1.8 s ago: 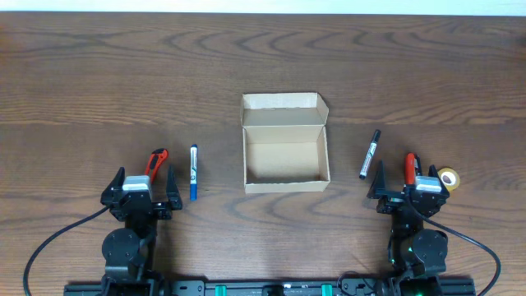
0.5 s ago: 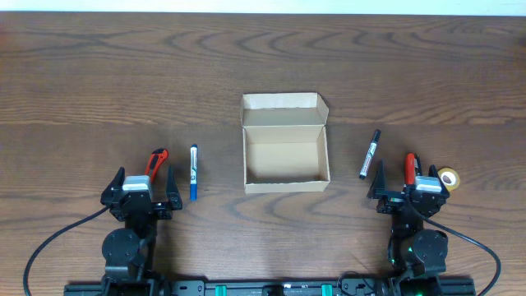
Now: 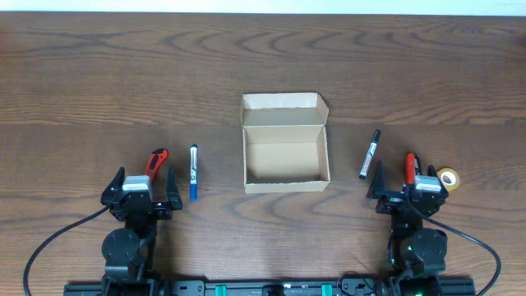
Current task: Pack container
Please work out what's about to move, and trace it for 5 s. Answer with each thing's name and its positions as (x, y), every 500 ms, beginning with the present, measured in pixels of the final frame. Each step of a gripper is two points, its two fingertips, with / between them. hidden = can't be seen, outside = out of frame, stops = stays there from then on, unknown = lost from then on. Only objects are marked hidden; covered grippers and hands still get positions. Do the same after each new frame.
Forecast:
black-capped white marker: (370, 155) (370, 155) (370, 155) (370, 155) (370, 155) (370, 155) (370, 155) (370, 154) (364, 142) (354, 123) (304, 148)
robot's right gripper: (379, 162)/(425, 166) (371, 127)/(415, 127) (367, 109)/(409, 115) (360, 131)/(397, 145) (359, 136)/(396, 149) (354, 153)/(389, 165) (351, 153)/(387, 161) (364, 154)/(377, 157) (368, 153)/(368, 153) (348, 121)/(348, 121) (297, 143)/(297, 143)

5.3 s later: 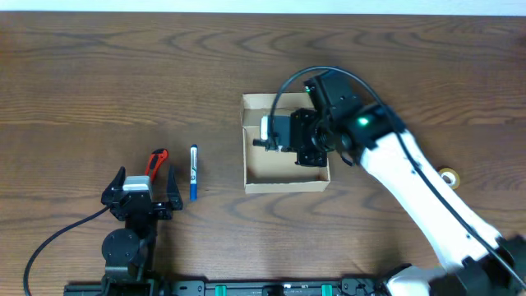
black-capped white marker: (287, 146) (287, 155) (288, 164) (286, 160) stops
robot's right gripper: (283, 146)/(283, 146) (285, 157)/(285, 157) (286, 168)/(286, 168) (285, 172)/(285, 160) (316, 109)/(343, 91) (409, 141)/(445, 148) (405, 158)/(442, 163) (400, 156)/(434, 159) (395, 169)/(422, 172) (393, 176)/(418, 180) (402, 175)/(417, 177)

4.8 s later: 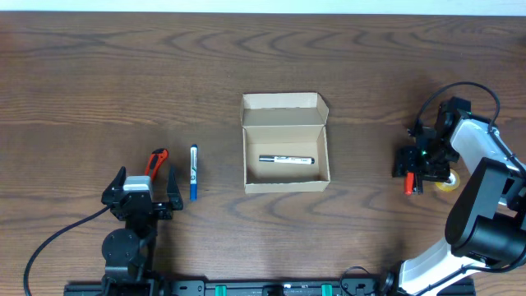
black-capped white marker: (286, 160) (286, 160) (286, 160) (286, 160) (286, 160) (286, 160) (286, 160) (286, 160) (286, 153) (286, 146) (286, 144)
red stapler: (413, 173) (410, 173) (410, 173) (379, 160) (348, 148) (321, 140) (307, 148) (293, 156) (292, 159) stops
robot's right gripper: (395, 175)/(420, 178) (405, 175)/(414, 176) (407, 174)/(412, 175) (405, 161)/(409, 161) (366, 142)/(369, 140) (309, 135)/(310, 132) (295, 149)/(296, 146) (292, 158)/(292, 155) (291, 165)/(291, 163) (290, 169)/(290, 157) (297, 143)/(304, 127)

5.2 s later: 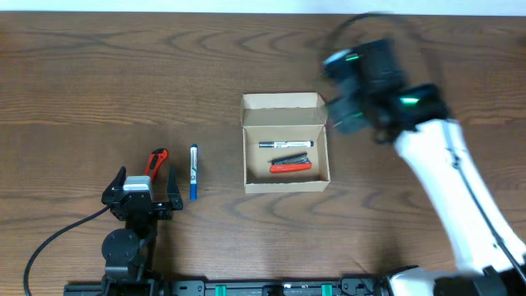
yellow tape roll: hidden (447, 179) (447, 179) (447, 179) (447, 179) (447, 179) (447, 179) (445, 179) (438, 175) (403, 136) (333, 111)
robot's right gripper: (340, 109)/(368, 94) (459, 147)/(486, 165) (448, 162)/(470, 183) (433, 161)/(454, 180) (430, 161)/(451, 179) (432, 157)/(453, 175) (431, 159)/(451, 177) (425, 166)/(446, 184) (435, 173)/(435, 173) (399, 137)/(399, 137) (307, 125)/(307, 125)

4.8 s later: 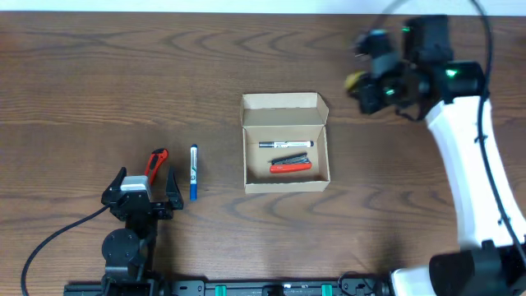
yellow tape roll: (358, 84) (294, 151) (282, 149) stops
robot's left gripper: (126, 168)/(170, 167) (126, 168)/(170, 167) (126, 168)/(170, 167) (126, 168)/(170, 167) (128, 182)/(170, 178) (129, 171)/(173, 163) (144, 150)/(185, 144) (175, 157)/(207, 160) (184, 175)/(215, 178) (183, 176)/(213, 177) (196, 175)/(197, 175)
robot's right gripper: (345, 93)/(345, 93) (296, 159)/(296, 159) (283, 154)/(283, 154) (282, 167)/(280, 154) (279, 166)/(277, 143) (346, 82)/(376, 59) (434, 77)/(477, 78) (422, 105)/(458, 109) (412, 119)/(447, 124) stops

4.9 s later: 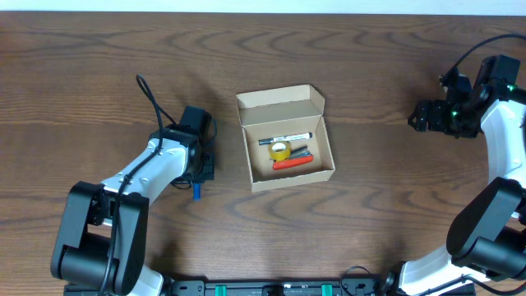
blue-capped marker: (196, 171) (200, 169) hidden hidden (284, 174) hidden hidden hidden hidden hidden hidden
robot's left gripper: (195, 175)/(197, 175) (202, 169)/(203, 169) (255, 140)/(256, 141) (289, 150)/(289, 152) (281, 164)/(282, 170) (277, 157)/(280, 172) (206, 93)/(232, 117) (122, 155)/(155, 158) (132, 170)/(166, 172) (138, 168)/(172, 174) (150, 167)/(165, 170)

